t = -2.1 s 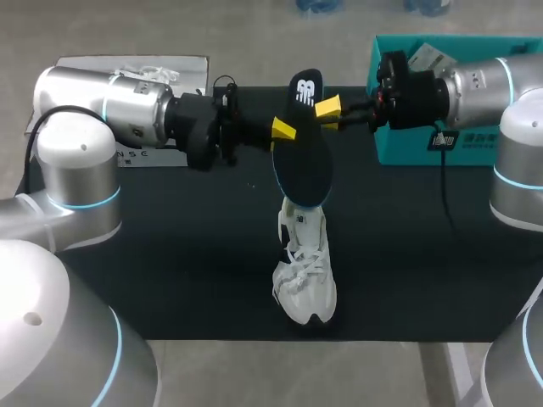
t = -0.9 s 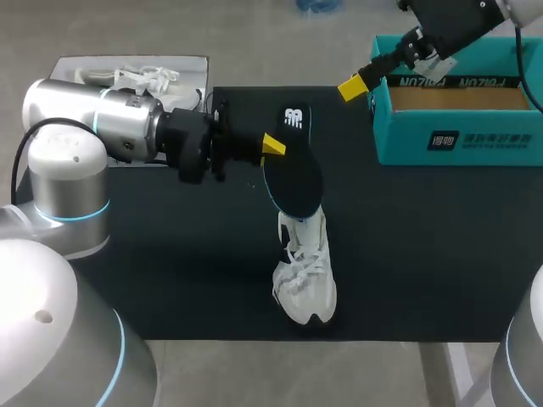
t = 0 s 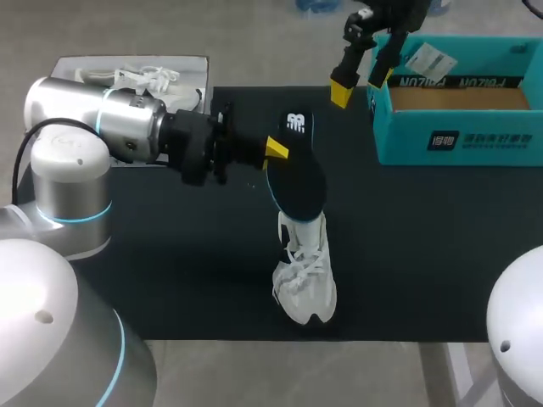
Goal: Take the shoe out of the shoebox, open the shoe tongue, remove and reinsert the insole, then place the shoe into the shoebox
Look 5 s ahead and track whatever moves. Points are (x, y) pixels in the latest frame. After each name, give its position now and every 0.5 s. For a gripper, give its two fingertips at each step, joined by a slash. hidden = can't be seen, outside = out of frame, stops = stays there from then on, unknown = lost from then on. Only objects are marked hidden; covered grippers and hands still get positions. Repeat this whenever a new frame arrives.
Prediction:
black and blue insole: (296, 167) (298, 169) (298, 169) (301, 169) (293, 169) (288, 167) (287, 165) (289, 154) (287, 146) (292, 143) (291, 142)
robot's left gripper: (287, 157)/(287, 158) (288, 158)/(288, 160) (288, 158)/(288, 160) (291, 159)/(290, 160) (285, 161)/(284, 163) (278, 159)/(278, 160) (279, 162)/(278, 164) (285, 157)/(284, 158) (275, 158)/(275, 159) (279, 157)/(278, 158) (279, 144)/(279, 144)
robot's right gripper: (340, 106)/(372, 90) (332, 110)/(365, 88) (325, 110)/(361, 89) stops

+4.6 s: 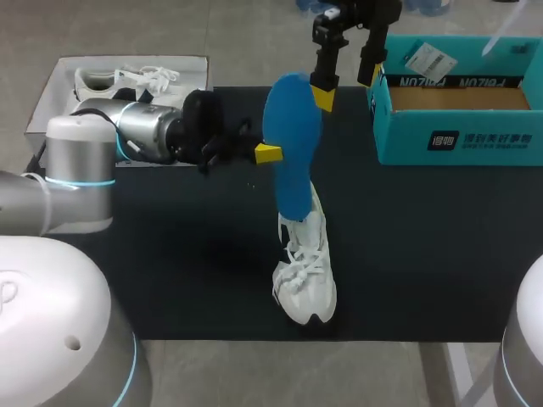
black and blue insole: (293, 142) (291, 142) (289, 141) (288, 139) (288, 137) (288, 137) (288, 137) (288, 139) (288, 140) (284, 142) (279, 145)
robot's left gripper: (282, 151)/(281, 152) (278, 144)/(278, 145) (278, 137)/(278, 137) (284, 136)/(284, 135) (280, 135)/(279, 134) (280, 135)/(279, 135) (280, 135)/(280, 135) (280, 135)/(279, 135) (279, 135)/(279, 135) (262, 144)/(262, 144) (261, 161)/(261, 162)
robot's right gripper: (327, 110)/(362, 89) (327, 110)/(362, 89) (327, 110)/(362, 89) (327, 110)/(362, 89) (327, 110)/(362, 89) (318, 117)/(367, 96) (317, 145)/(370, 118) (322, 142)/(372, 116) stops

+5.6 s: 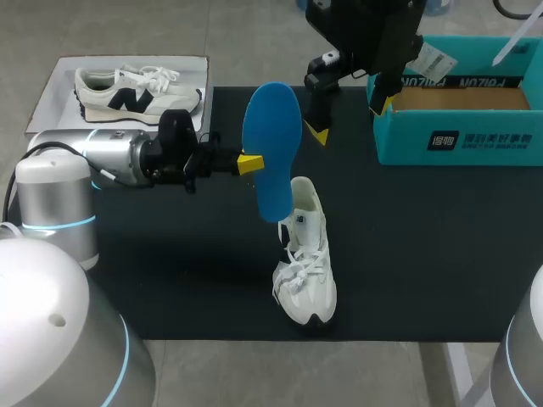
black and blue insole: (272, 148) (265, 163) (257, 178) (257, 178) (258, 176) (260, 173) (259, 178) (258, 180) (259, 170) stops
robot's left gripper: (263, 159)/(263, 160) (267, 150)/(266, 151) (248, 177)/(247, 179) (255, 184)/(255, 185) (255, 183)/(255, 185) (259, 161)/(258, 163) (241, 173)/(241, 174) (252, 172)/(252, 173) (250, 159)/(250, 161) stops
robot's right gripper: (322, 142)/(372, 116) (322, 142)/(372, 116) (322, 142)/(372, 116) (322, 142)/(372, 116) (322, 142)/(372, 116) (322, 142)/(372, 116) (322, 142)/(372, 116) (322, 142)/(372, 116) (322, 142)/(372, 116) (322, 142)/(372, 116) (329, 152)/(380, 135)

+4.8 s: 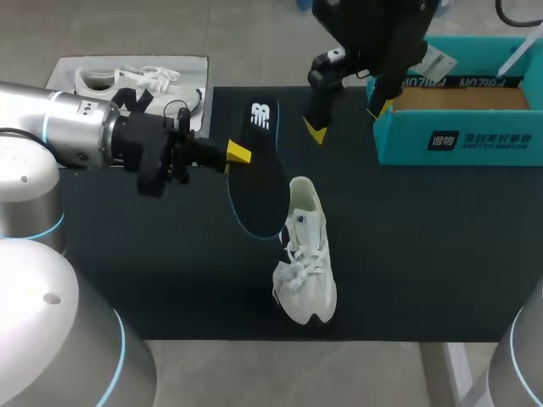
black and blue insole: (259, 170) (259, 170) (259, 170) (259, 170) (259, 170) (259, 170) (259, 170) (259, 169) (264, 166) (270, 163) (276, 159)
robot's left gripper: (249, 160)/(249, 161) (249, 160)/(249, 161) (249, 160)/(249, 161) (249, 160)/(249, 161) (249, 160)/(249, 161) (249, 160)/(249, 161) (249, 160)/(249, 161) (249, 160)/(249, 161) (249, 159)/(247, 170) (214, 165)/(195, 209) (210, 160)/(190, 204)
robot's right gripper: (318, 141)/(370, 119) (335, 163)/(383, 152) (322, 154)/(355, 152) (312, 150)/(322, 162) (287, 156)/(300, 171) (270, 155)/(282, 170) (264, 158)/(272, 167) (265, 166)/(266, 166) (269, 164)/(269, 165) (289, 155)/(289, 156) (289, 153)/(290, 154)

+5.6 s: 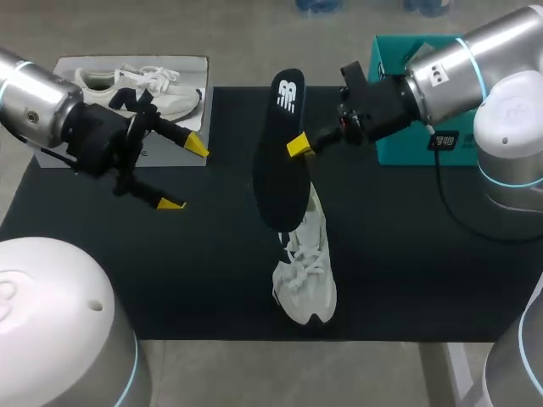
black and blue insole: (283, 155) (283, 155) (283, 155) (287, 153) (290, 144) (294, 135) (296, 130) (302, 135) (310, 141) (306, 155) (302, 172)
robot's left gripper: (206, 158)/(186, 203) (175, 178)/(153, 225) (160, 198)/(138, 243) (164, 195)/(142, 239) stops
robot's right gripper: (289, 153)/(290, 154) (289, 153)/(289, 154) (289, 153)/(289, 154) (295, 149)/(296, 150) (304, 125)/(305, 125) (300, 129)/(301, 129) (301, 129)/(302, 129) (301, 142)/(302, 142) (315, 143)/(316, 144) (312, 148)/(313, 149) (308, 175)/(309, 175)

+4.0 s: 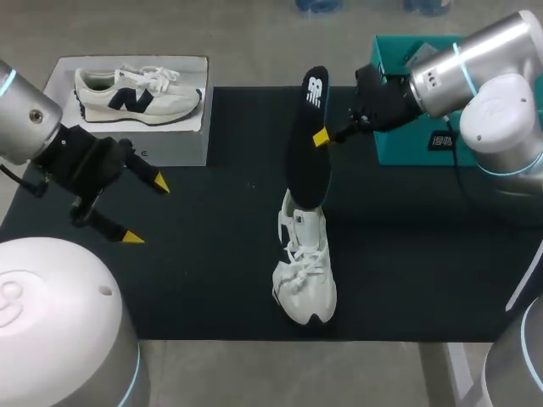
black and blue insole: (310, 141) (306, 155) (302, 172) (297, 197) (297, 207) (297, 206) (298, 210) (298, 221) (299, 231) stops
robot's right gripper: (315, 143)/(316, 144) (312, 148)/(313, 149) (308, 175)/(309, 175) (298, 207)/(299, 207) (288, 213)/(296, 214) (293, 196)/(301, 197) (302, 194)/(303, 194) (297, 226)/(297, 226) (294, 214)/(307, 215) (295, 197)/(314, 198) (304, 192)/(306, 192)

